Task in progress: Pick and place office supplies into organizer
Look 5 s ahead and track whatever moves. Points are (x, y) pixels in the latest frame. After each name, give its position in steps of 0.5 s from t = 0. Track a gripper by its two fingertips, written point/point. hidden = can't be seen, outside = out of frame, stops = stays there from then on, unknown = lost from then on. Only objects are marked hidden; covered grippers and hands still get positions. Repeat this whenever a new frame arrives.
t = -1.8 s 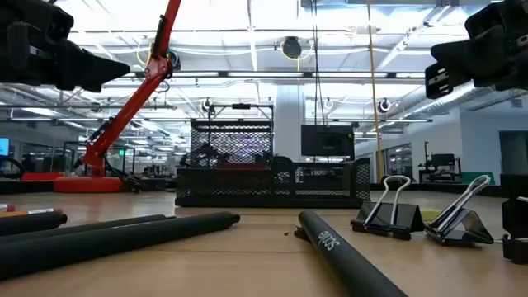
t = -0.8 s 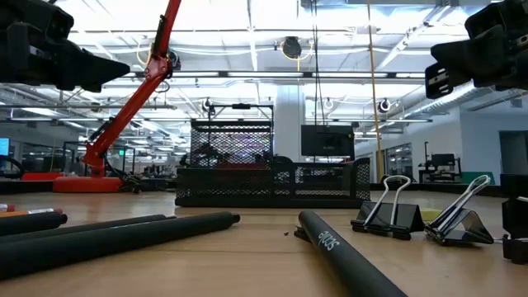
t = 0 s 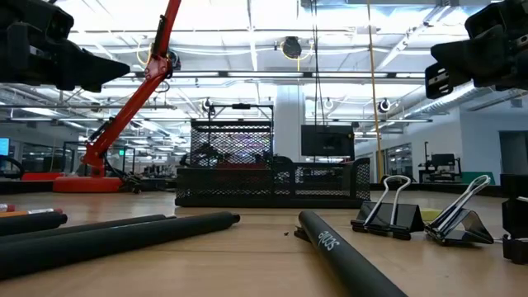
robot's left gripper: (129, 71)/(127, 69) (129, 71)/(127, 69) (129, 71)/(127, 69) (129, 70)/(127, 69) (129, 71)/(127, 69) (129, 71)/(127, 69) (129, 45)/(126, 41) (131, 52)/(129, 50) (134, 65)/(132, 63) stops
robot's right gripper: (435, 65)/(435, 65) (435, 65)/(435, 65) (435, 65)/(435, 65) (435, 65)/(435, 65) (435, 65)/(435, 65) (435, 65)/(435, 65) (435, 63)/(435, 63) (415, 72)/(415, 72) (414, 52)/(412, 53) outside/(418, 4) outside

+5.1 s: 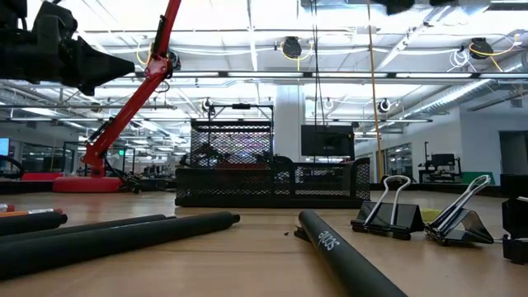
black binder clip: (389, 214) (389, 214) (389, 214) (389, 214) (389, 214) (389, 214) (388, 214) (385, 213) (371, 211) (365, 213) (361, 213)
robot's right gripper: outside outside/(324, 24) (380, 83)/(367, 112) (394, 78)/(367, 114) (411, 147)/(388, 173) (395, 147)/(378, 171) (392, 180)/(377, 197) (395, 183)/(382, 196) (384, 183)/(380, 187) (374, 165)/(368, 178) (369, 167)/(363, 179)

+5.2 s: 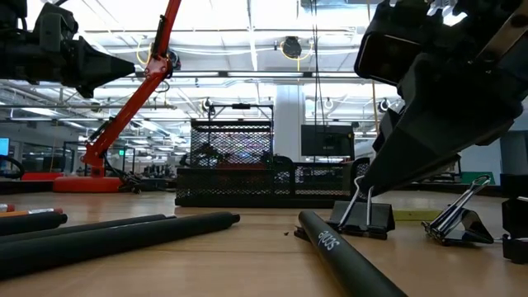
black binder clip: (361, 213) (346, 199) (246, 75) (239, 129) (236, 172) (240, 189) stops
robot's right gripper: (368, 169)/(364, 177) (349, 155)/(349, 156) (263, 58)/(263, 58) (257, 111)/(257, 111) (245, 151)/(245, 151) (245, 155)/(246, 152) (281, 67)/(275, 68) (392, 137)/(363, 129) (510, 147)/(453, 141) (484, 158)/(435, 148) (485, 192)/(435, 176)

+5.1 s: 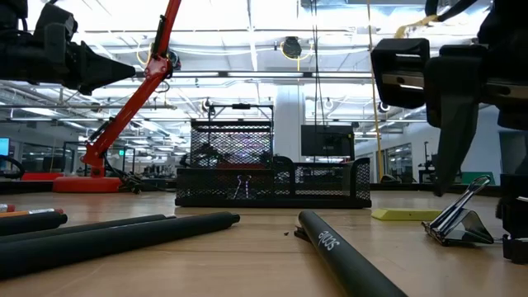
black binder clip: (460, 218) (427, 187) (315, 108) (229, 68) (244, 125) (250, 144) (243, 171) (244, 185) stops
robot's right gripper: (478, 186)/(434, 173) (449, 171)/(446, 170) (294, 58)/(294, 58) (231, 54)/(231, 54) (252, 108)/(252, 108) (250, 126)/(250, 126) (246, 148)/(246, 148) (241, 139)/(242, 138) (247, 79)/(247, 81) (334, 139)/(327, 140) (380, 186)/(366, 185)

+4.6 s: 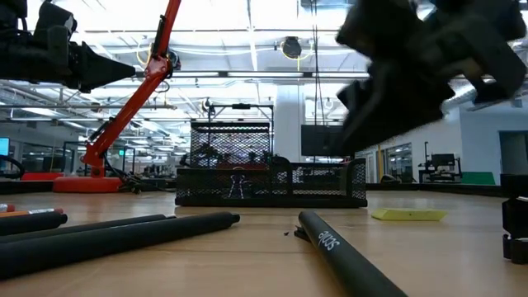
yellow eraser: (408, 214) (408, 214) (408, 214) (408, 214) (404, 214) (400, 213) (393, 207) (359, 167) (295, 106) (247, 81) (233, 94)
robot's right gripper: (345, 151)/(337, 152) (381, 182)/(366, 183) (415, 186)/(389, 184) (424, 193)/(397, 191) (434, 210)/(409, 205) (428, 211)/(411, 209) (417, 200)/(410, 200) (382, 158)/(375, 159) (298, 84)/(296, 86) (267, 77)/(267, 79) (254, 92)/(255, 93)

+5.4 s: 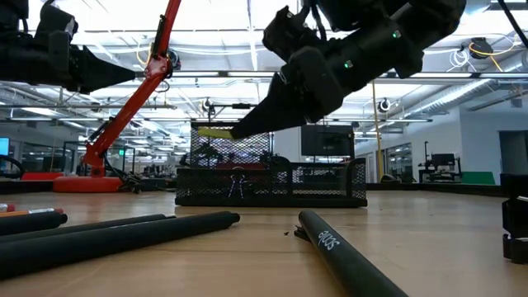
yellow eraser: (219, 134) (223, 149) (225, 161) (225, 165) (214, 180) (197, 186) stops
robot's right gripper: (242, 129)/(243, 130) (247, 139)/(248, 140) (247, 158)/(248, 157) (247, 158)/(249, 158) (245, 157)/(249, 157) (235, 110)/(237, 110) outside outside/(446, 1) outside/(459, 123) outside/(460, 163) outside/(480, 179)

